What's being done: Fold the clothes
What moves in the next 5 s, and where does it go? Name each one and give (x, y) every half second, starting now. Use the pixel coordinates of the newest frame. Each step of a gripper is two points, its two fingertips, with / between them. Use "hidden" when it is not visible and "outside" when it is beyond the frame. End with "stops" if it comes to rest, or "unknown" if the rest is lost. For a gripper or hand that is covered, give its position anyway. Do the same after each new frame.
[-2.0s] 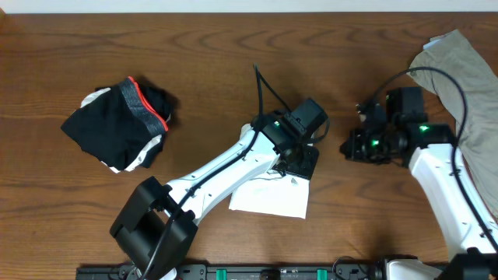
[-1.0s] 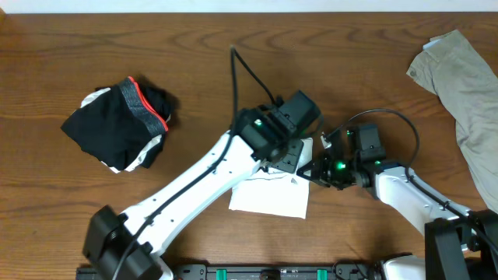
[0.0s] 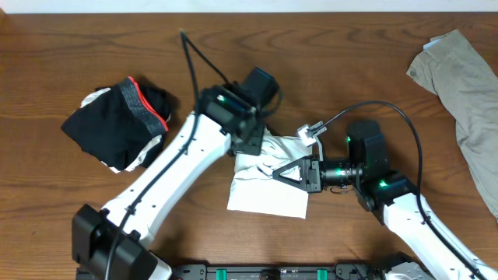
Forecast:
robot's left gripper: (225, 138)/(251, 143) (204, 134)/(227, 135) (225, 145)/(246, 146) (272, 159)/(281, 161) (314, 172)/(320, 176) (265, 142)/(266, 142) (296, 155)/(296, 155) (285, 166)/(286, 166) (249, 173)/(249, 173) (307, 215)/(307, 215) (264, 168)/(274, 172)
robot's right gripper: (273, 175)/(273, 175) (285, 161)/(285, 161) (302, 162)/(303, 162) (333, 151)/(333, 151) (339, 155)/(339, 155) (352, 165)/(352, 165) (359, 164)/(359, 164) stops

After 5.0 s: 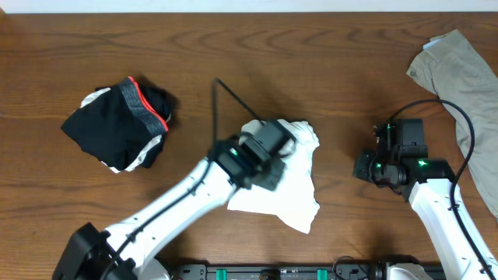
white garment: (276, 172) (276, 172) (276, 172) (295, 175) (258, 139) (222, 103) (189, 101) (156, 108) (131, 113) (134, 113) (123, 111)
robot's left gripper: (264, 168)/(274, 172) (222, 150)/(251, 147) (243, 167)/(267, 160) (267, 168)/(275, 166) (273, 162)/(275, 162) (216, 96)/(217, 96) (106, 101)/(107, 100) (85, 141)/(103, 115) (69, 112)/(90, 96) (107, 118)/(107, 118) (99, 125)/(100, 125)
robot's right gripper: (356, 166)/(358, 166) (336, 160)/(355, 163) (331, 160)/(348, 162) (330, 160)/(344, 161) (329, 161)/(343, 162) (330, 161)/(342, 162) (330, 163)/(342, 164) (330, 162)/(342, 163) stops

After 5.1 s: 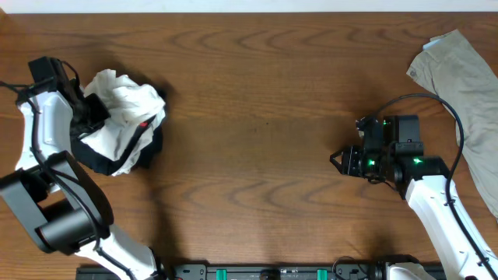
robot's left gripper: (101, 125)/(102, 124) (93, 127)/(110, 119) (111, 176)/(159, 171) (105, 182)/(155, 175) (105, 182)/(155, 175) (105, 182)/(155, 175) (105, 182)/(155, 175) (105, 182)/(155, 175) (107, 182)/(157, 178) (129, 150)/(177, 160) (148, 174)/(190, 184)
robot's right gripper: (331, 158)/(342, 160) (330, 158)/(340, 159) (352, 131)/(395, 117) (355, 157)/(399, 143) (353, 169)/(397, 156) (343, 188)/(382, 175) (336, 187)/(373, 174) stops

